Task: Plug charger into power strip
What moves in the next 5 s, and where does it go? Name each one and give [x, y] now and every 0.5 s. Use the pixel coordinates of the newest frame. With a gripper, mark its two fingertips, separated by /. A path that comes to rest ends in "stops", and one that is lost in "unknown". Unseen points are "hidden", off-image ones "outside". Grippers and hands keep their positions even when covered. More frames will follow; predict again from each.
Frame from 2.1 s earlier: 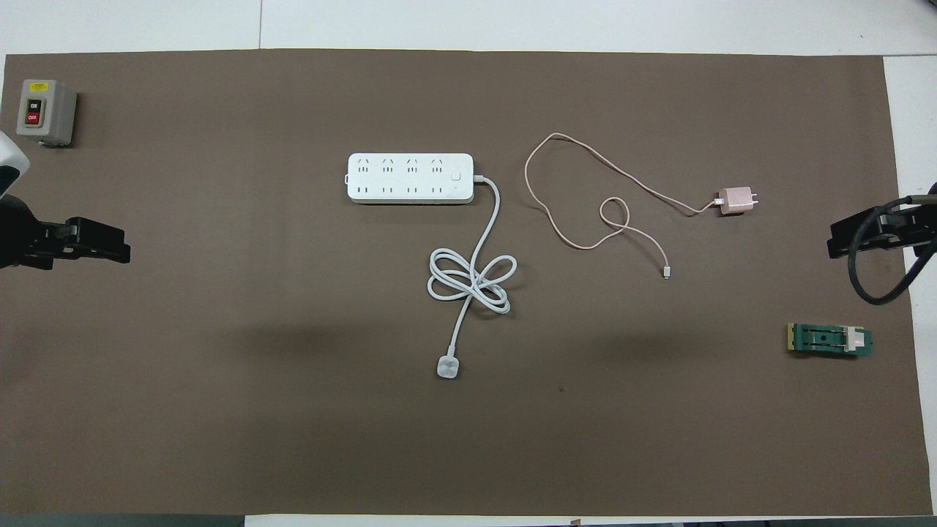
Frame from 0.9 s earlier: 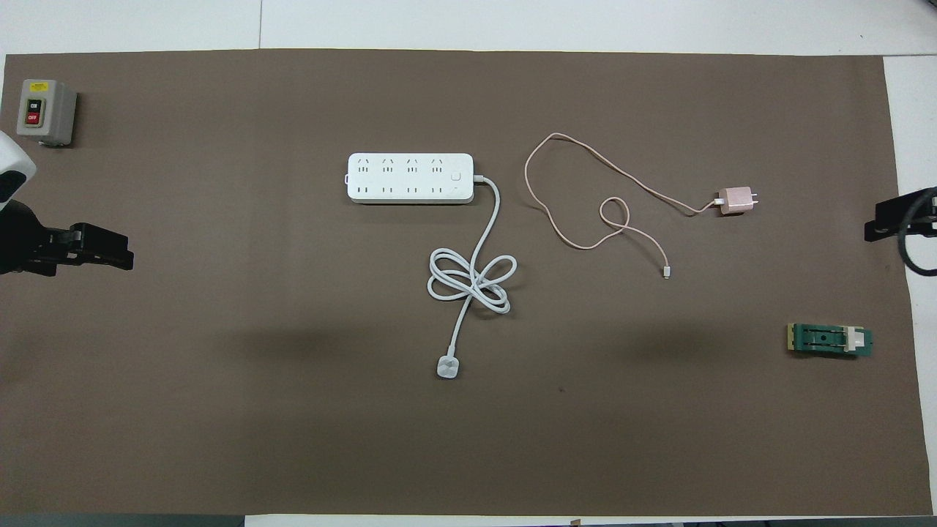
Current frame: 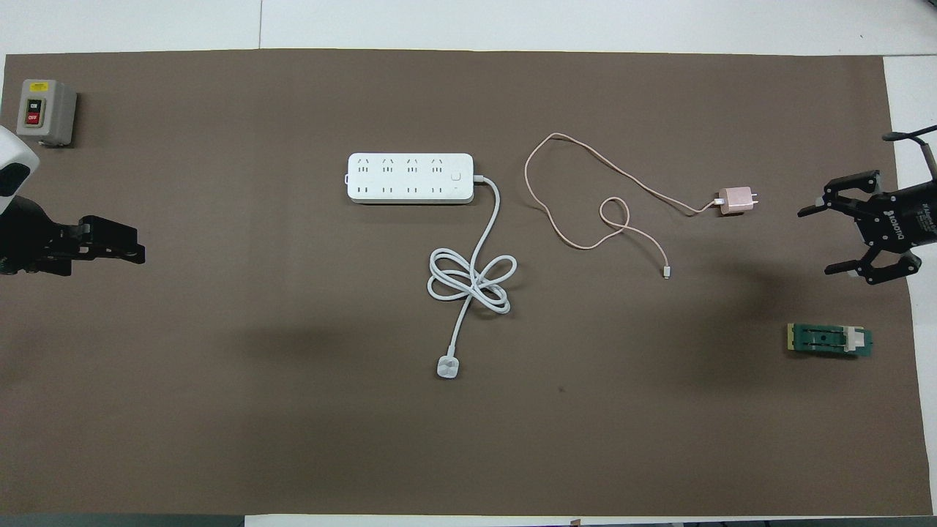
pink charger: [736, 201] [736, 201] [736, 201] [736, 201] [736, 201] [736, 201] [736, 201] [729, 197] [689, 178] [596, 154] [485, 159]
robot's left gripper: [137, 255]/[68, 267] [145, 249]/[77, 261] [150, 246]/[82, 258] [159, 240]/[95, 254] [185, 236]/[126, 251] [200, 237]/[141, 250] [231, 245]/[170, 254] [257, 240]/[203, 254] [268, 219]/[236, 230] [300, 223]/[289, 231] [315, 220]/[314, 224]
robot's right gripper: [825, 267]/[800, 215] [786, 252]/[768, 202] [767, 239]/[747, 191] [760, 236]/[741, 189] [758, 228]/[740, 182] [751, 221]/[738, 184] [745, 220]/[733, 182] [734, 215]/[726, 189] [697, 189]/[689, 161] [599, 172]/[592, 141] [477, 179]/[473, 147]

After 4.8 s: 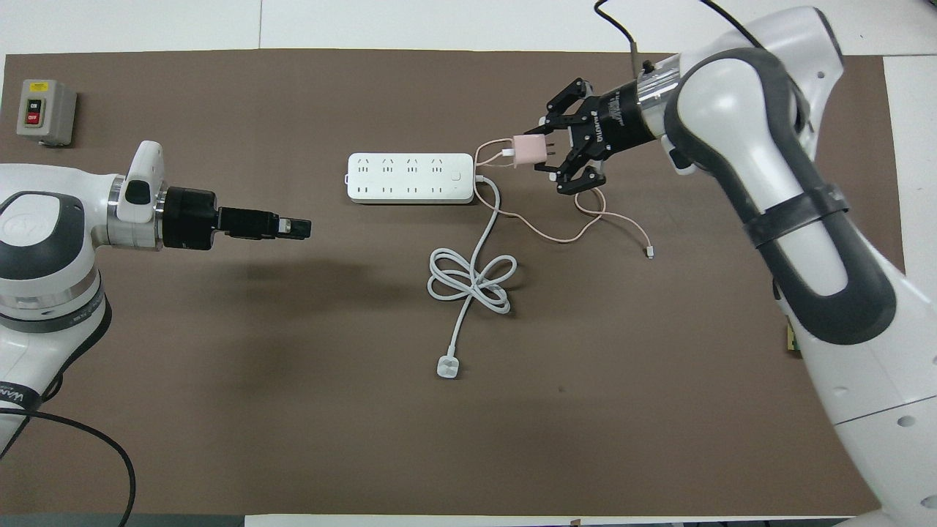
pink charger: [530, 149] [423, 173] [397, 183] [387, 187] stops
robot's left gripper: [308, 228]/[303, 231] [336, 207]/[337, 214] [349, 195]/[351, 207] [379, 189]/[378, 203] [386, 185]/[386, 201] [390, 177]/[389, 193] [387, 182]/[389, 198] [380, 178]/[384, 191] [384, 176]/[387, 188] stops
robot's right gripper: [528, 171]/[524, 139] [423, 193]/[420, 161] [394, 208]/[391, 175] stops

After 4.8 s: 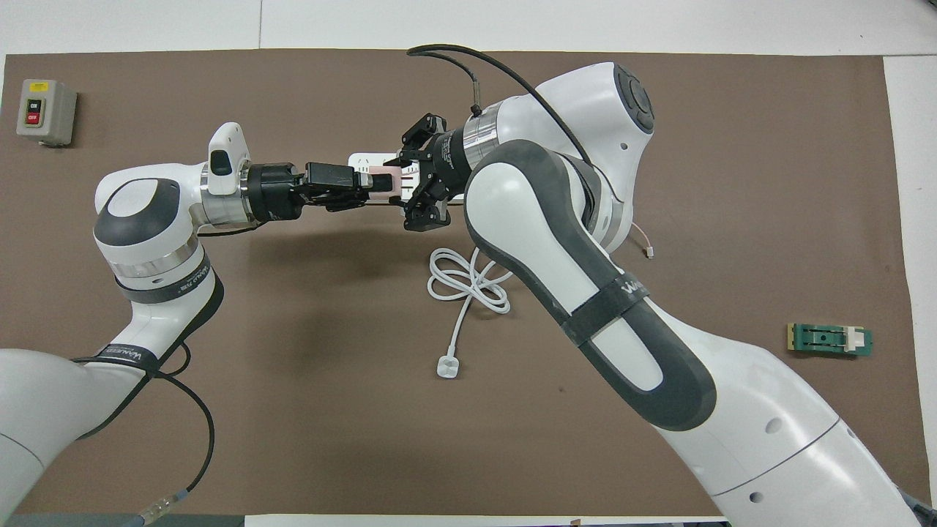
pink charger: [385, 183] [378, 184] [372, 186] [328, 200] [303, 189] [302, 166] [318, 149] [340, 142] [357, 151] hidden hidden
robot's left gripper: [389, 180]/[391, 186] [391, 182]/[393, 188] [376, 185]/[377, 190] [331, 200]/[327, 202] [298, 203]/[290, 199] [309, 180]/[300, 169] [312, 161]/[306, 146] [341, 150]/[339, 133] [352, 166]/[351, 149] [344, 178]/[344, 162] [345, 182]/[344, 166]
robot's right gripper: [390, 202]/[390, 169] [394, 212]/[392, 157] [417, 196]/[417, 134] [499, 157]/[500, 92] [578, 143]/[568, 70] [661, 161]/[619, 106] [760, 158]/[694, 140] [837, 177]/[765, 181] [870, 220]/[794, 224] [884, 232]/[807, 236] [889, 231]/[810, 236]

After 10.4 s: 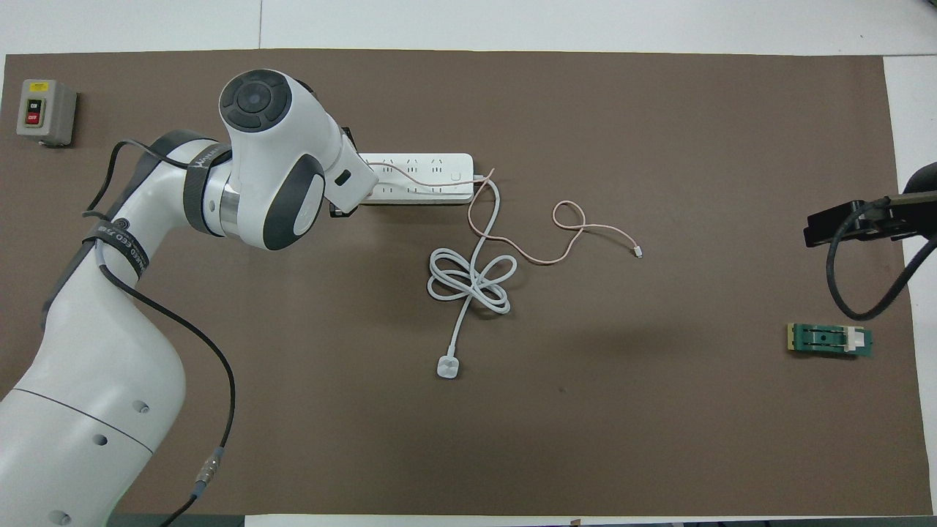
robot's left gripper: [356, 194]/[356, 178] [357, 194]/[357, 179] [357, 194]/[357, 179] [357, 194]/[357, 179] [357, 194]/[357, 178] [358, 195]/[356, 146] [347, 186]/[345, 131] [314, 192]/[311, 132] [244, 192]/[233, 128] [187, 200]/[154, 145] [178, 183]/[121, 145]

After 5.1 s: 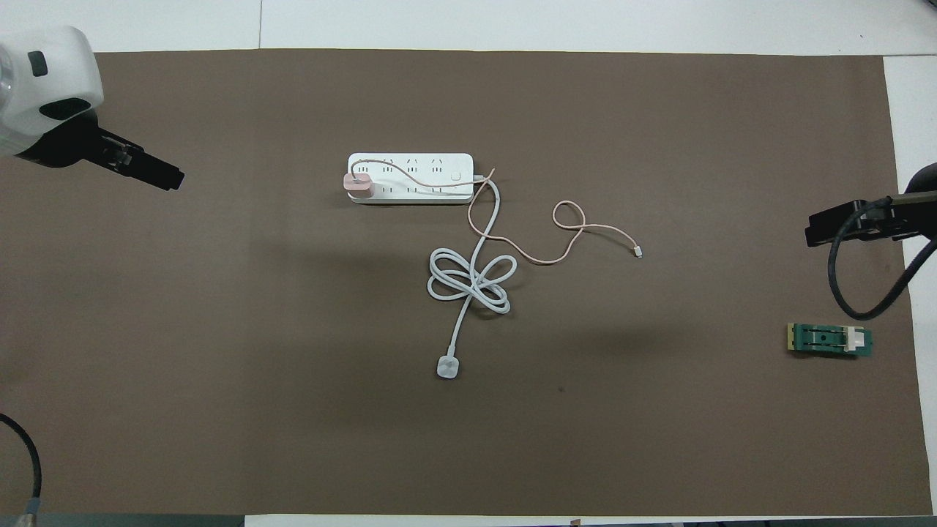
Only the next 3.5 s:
robot's left gripper: [175, 179]/[113, 151] [127, 166]/[53, 164] [98, 194]/[21, 195] [94, 222]/[15, 222] [96, 250]/[15, 250] [112, 251]/[34, 250] [144, 246]/[70, 243] [136, 235]/[62, 233]

